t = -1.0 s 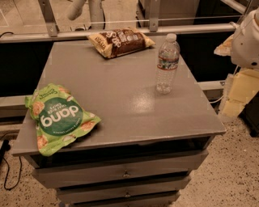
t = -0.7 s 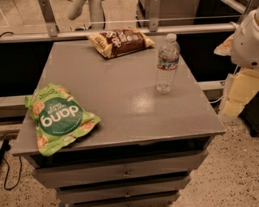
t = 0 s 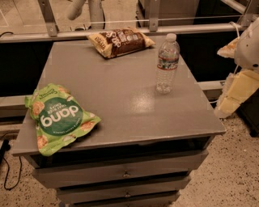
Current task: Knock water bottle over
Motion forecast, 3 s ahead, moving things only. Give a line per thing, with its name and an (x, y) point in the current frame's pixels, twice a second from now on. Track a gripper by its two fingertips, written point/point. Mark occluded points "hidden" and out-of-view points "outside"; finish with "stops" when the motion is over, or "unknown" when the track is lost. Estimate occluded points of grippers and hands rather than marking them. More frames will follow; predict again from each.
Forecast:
clear plastic water bottle: (167, 65) (167, 65) (167, 65) (164, 66) (153, 68) (126, 89) (129, 88)
robot gripper: (218, 53)/(218, 115) (206, 53)/(201, 109) (195, 53)/(184, 102) (181, 53)/(166, 98) (162, 52)/(147, 96) (151, 49)/(138, 94) (157, 47)/(144, 93)

